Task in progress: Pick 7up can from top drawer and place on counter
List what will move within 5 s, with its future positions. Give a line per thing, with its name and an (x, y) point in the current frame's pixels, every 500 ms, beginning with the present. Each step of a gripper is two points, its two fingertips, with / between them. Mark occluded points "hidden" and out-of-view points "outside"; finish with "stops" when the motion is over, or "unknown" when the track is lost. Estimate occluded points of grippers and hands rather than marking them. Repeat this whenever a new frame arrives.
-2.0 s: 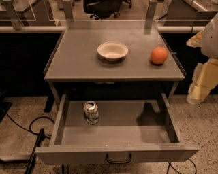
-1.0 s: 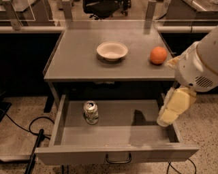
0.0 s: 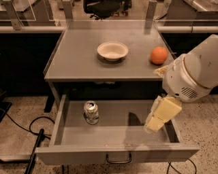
robot gripper: (149, 130)/(155, 72) (138, 134)/(146, 79) (127, 137)/(138, 86) (117, 141)/(127, 92) (106, 142)/(116, 96) (102, 137)/(115, 95) (98, 129)/(112, 93) (96, 129)/(111, 93) (90, 129)/(106, 94) (85, 129)/(102, 95) (83, 127)/(99, 97)

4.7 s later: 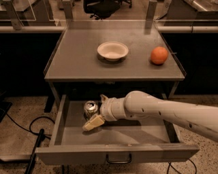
7up can: (91, 112) (91, 112) (91, 112) (91, 112) (91, 112) (90, 110) (89, 106) (89, 102) (87, 96) (84, 93) (82, 89)
robot gripper: (84, 129)/(101, 95) (83, 127)/(98, 98) (84, 122)/(94, 101) (85, 118)/(91, 103) (85, 118)/(91, 103) (83, 115)/(91, 100) (82, 110)/(90, 96) (81, 107)/(89, 92) (78, 101)/(87, 85) (76, 98)/(85, 81) (74, 93)/(83, 77)

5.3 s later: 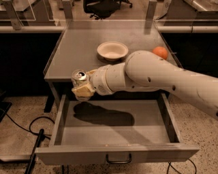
7up can: (81, 85) (79, 74) (76, 65) (71, 57) (66, 49) (62, 48) (61, 50) (62, 51) (63, 53) stops
robot gripper: (73, 90)/(82, 74) (70, 79)/(79, 62) (67, 69)/(77, 53) (64, 61)/(72, 46) (59, 53)/(67, 39) (55, 51)/(63, 38) (55, 53)/(63, 40) (56, 55)/(64, 41) (57, 56)/(64, 43) (57, 56)/(64, 43) (57, 61)/(67, 41)

